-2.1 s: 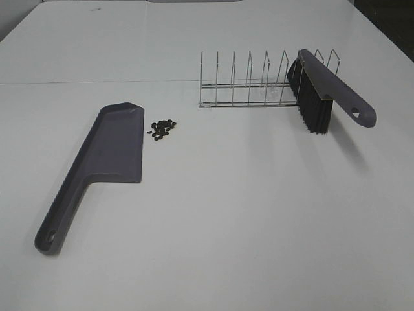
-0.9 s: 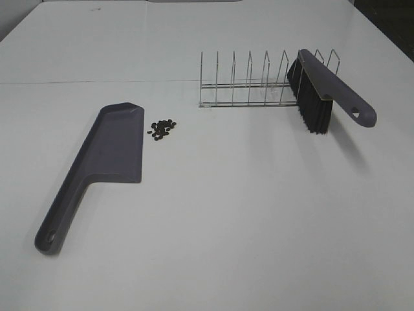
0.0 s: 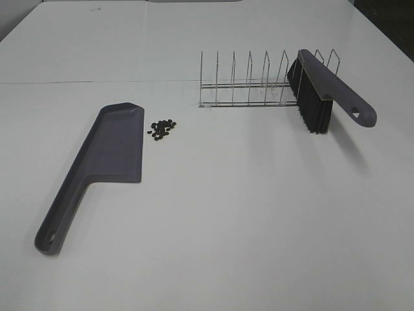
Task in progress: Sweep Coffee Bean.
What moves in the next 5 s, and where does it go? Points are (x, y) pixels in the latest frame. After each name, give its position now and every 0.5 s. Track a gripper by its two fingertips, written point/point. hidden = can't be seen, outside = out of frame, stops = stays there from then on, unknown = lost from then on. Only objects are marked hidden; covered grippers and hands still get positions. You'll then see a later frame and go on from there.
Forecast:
left gripper: outside outside outside outside outside outside outside outside (27, 187)/(67, 184) (45, 196)/(83, 197) (56, 204)/(84, 205)

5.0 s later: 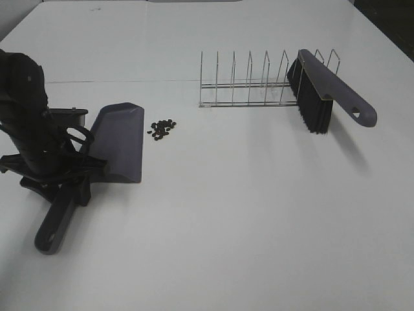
grey dustpan: (99, 163) (100, 158) (94, 133) (92, 131) (93, 132) (93, 132) (93, 132) (93, 133) (92, 133) (90, 138) (81, 151)
grey brush with black bristles: (325, 94) (325, 94) (325, 94) (325, 94) (325, 94) (325, 94) (325, 94) (325, 94) (331, 85) (344, 39) (326, 34)
left gripper: (56, 204)/(84, 205) (60, 197)/(82, 198) (54, 175)/(76, 176) (52, 173)/(74, 174) (52, 173)/(75, 175) (52, 173)/(75, 175) (52, 174)/(75, 176) (52, 175)/(74, 177) (52, 175)/(74, 177) (48, 179)/(71, 181) (35, 189)/(58, 193)
right gripper: outside outside outside outside outside (329, 25)/(360, 24) (316, 52)/(342, 50) (310, 79)/(330, 77) (311, 77)/(331, 75) (323, 30)/(344, 28) (300, 25)/(322, 23)

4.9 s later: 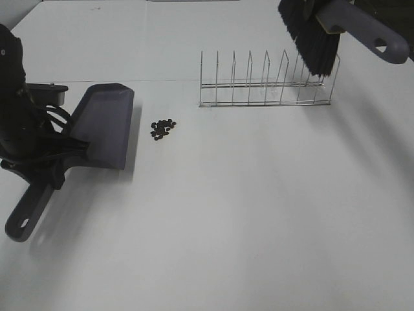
grey dustpan: (80, 148) (82, 169) stops
grey brush with black bristles: (332, 27) (290, 78) (261, 128) (207, 147) (154, 150) (166, 91) (259, 54) (359, 64) (359, 94) (349, 112) (343, 115)
pile of coffee beans: (162, 129) (162, 129) (162, 129) hidden (95, 150) stops
left gripper: (34, 186)/(58, 189) (39, 207)/(61, 210) (41, 206)/(64, 209) stops
right gripper: (307, 18)/(329, 16) (264, 72)/(285, 70) (236, 122)/(256, 120) (184, 144)/(204, 141) (128, 144)/(149, 141) (136, 85)/(158, 83) (228, 47)/(251, 44) (333, 57)/(355, 56) (336, 88)/(355, 87) (328, 106)/(347, 104) (322, 109)/(341, 107)

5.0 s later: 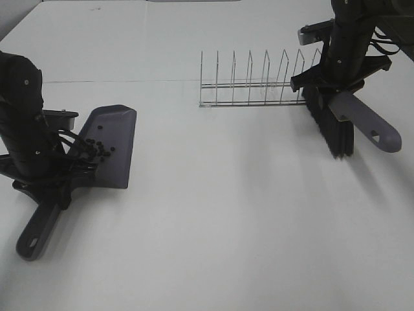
grey dustpan: (85, 168) (85, 168) (85, 168) (85, 168) (88, 167) (103, 164) (131, 163) stops
grey brush with black bristles: (343, 115) (339, 97) (336, 105) (331, 98) (328, 95) stops
pile of coffee beans: (96, 150) (96, 150) (96, 150) (96, 150) (98, 149) (110, 148) (136, 146) stops
left gripper: (41, 205)/(65, 209) (41, 205)/(65, 209) (41, 205)/(65, 209) (41, 205)/(65, 209) (45, 205)/(68, 208) (61, 202)/(83, 205) (90, 201)/(113, 203) (86, 200)/(125, 199) (54, 166)/(102, 168) (0, 141)/(22, 143) outside
right gripper: (322, 109)/(341, 107) (320, 91)/(339, 89) (316, 97)/(336, 95) (312, 89)/(331, 88) (309, 81)/(335, 79) (308, 65)/(353, 58) (313, 64)/(360, 57) (321, 66)/(372, 59) (329, 63)/(384, 56) (357, 90)/(406, 83) (386, 121)/(413, 115)

